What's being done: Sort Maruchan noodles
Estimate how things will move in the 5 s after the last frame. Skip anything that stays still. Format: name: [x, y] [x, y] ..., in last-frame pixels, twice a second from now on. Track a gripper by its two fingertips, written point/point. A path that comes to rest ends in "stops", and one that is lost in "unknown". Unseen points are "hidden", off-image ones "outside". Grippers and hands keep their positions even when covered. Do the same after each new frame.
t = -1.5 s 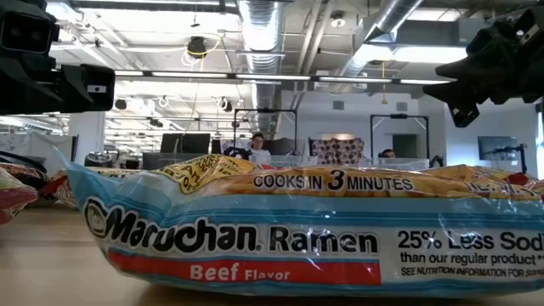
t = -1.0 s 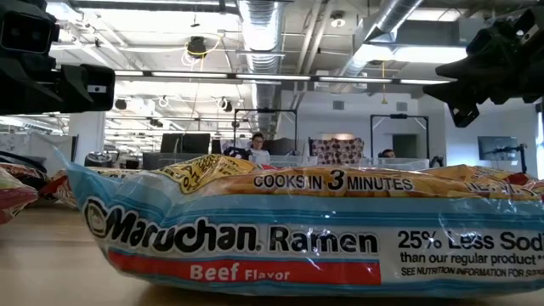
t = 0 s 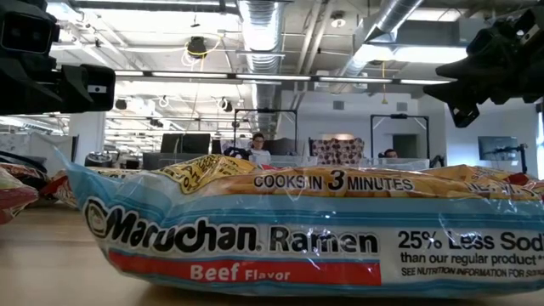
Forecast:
robot's left gripper: [87, 106]/[60, 106] [88, 104]/[62, 109] [116, 92]/[98, 87] [135, 99]/[126, 89] [141, 96]/[136, 85] [146, 100]/[145, 87] [150, 71]/[151, 55] [158, 7]/outside outside [173, 75]/[175, 65] [164, 127]/[168, 123]
robot's right gripper: [436, 75]/[424, 94] [436, 74]/[424, 92] [436, 73]/[424, 92] [436, 71]/[424, 90] [436, 71]/[423, 89] [436, 72]/[424, 90] [436, 70]/[423, 88] [436, 48]/[422, 69] stops

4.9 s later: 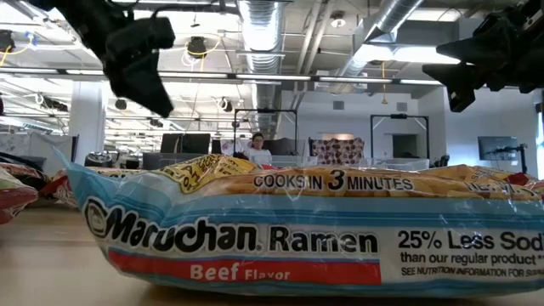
blue and yellow Maruchan ramen packet: [132, 185] [132, 185] [132, 185] [137, 184] [140, 182] [136, 174] [145, 158] [162, 136] [179, 115] [188, 113] [191, 117]
robot's left gripper: [169, 117]/[172, 111] [154, 154]/[157, 151] [144, 179]/[147, 180] [140, 189]/[142, 191] [142, 187]/[142, 187] [149, 167]/[149, 167] [151, 164]/[151, 164] [170, 122]/[170, 122] [190, 102]/[190, 102] [198, 104]/[198, 104] [195, 109]/[195, 109]
robot's right gripper: [436, 50]/[422, 70] [436, 56]/[422, 75] [436, 57]/[422, 76] [435, 60]/[422, 78] [434, 61]/[421, 79] [433, 64]/[421, 81] [433, 64]/[421, 82] [432, 67]/[421, 84] [432, 72]/[421, 89] stops

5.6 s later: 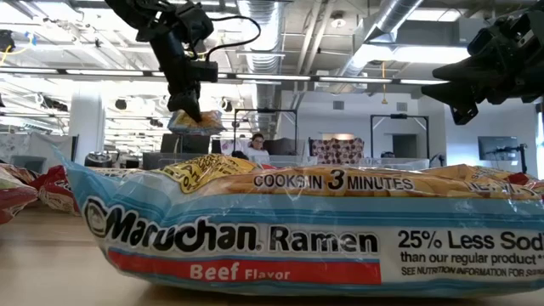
blue and yellow Maruchan ramen packet: [196, 122] [195, 141] [193, 155] [190, 155] [194, 155] [196, 155] stops
robot's left gripper: [200, 117]/[200, 117] [202, 140]/[202, 140] [201, 148]/[201, 148] [197, 145]/[197, 145] [202, 145]/[202, 146] [203, 144]/[201, 148] [201, 143]/[199, 149] [210, 145]/[209, 150] [213, 149]/[213, 153] [205, 154]/[205, 158] [215, 150]/[216, 153]

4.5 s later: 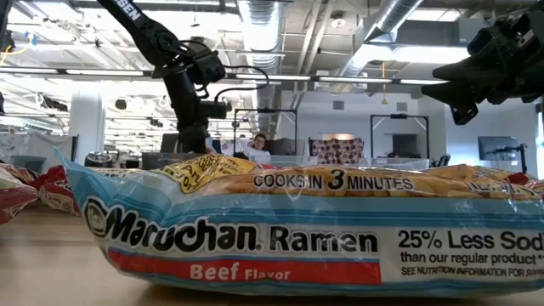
blue and yellow Maruchan ramen packet: [195, 156] [196, 159] [196, 157] [187, 167] stops
robot's left gripper: [205, 154]/[205, 158] [215, 150]/[216, 153] [224, 145]/[224, 147] [212, 161]/[212, 163] [213, 168]/[213, 171] [217, 151]/[217, 153] [217, 126]/[219, 128] [203, 83]/[205, 82] [195, 53]/[197, 51] stops
robot's right gripper: [432, 74]/[421, 91] [432, 74]/[421, 91] [432, 74]/[421, 91] [430, 75]/[420, 92] [430, 75]/[420, 92] [430, 75]/[420, 92] [429, 55]/[419, 73] [437, 14]/[424, 34] [440, 9]/[427, 37] outside/[468, 35] outside

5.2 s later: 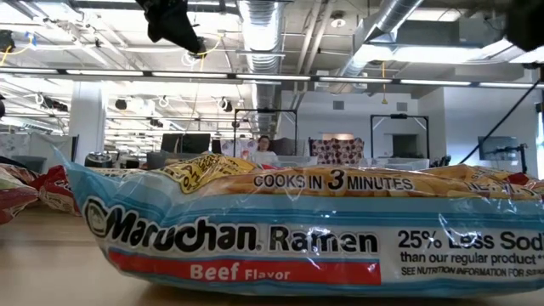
black and orange noodle packet: hidden hidden hidden hidden hidden hidden [539, 104] [466, 82] [413, 99] [389, 110] [380, 111]
robot's right gripper: outside outside outside outside outside outside outside [480, 53]/[480, 53] [417, 79]/[417, 79] [394, 96]/[394, 96] [382, 103]/[382, 103]

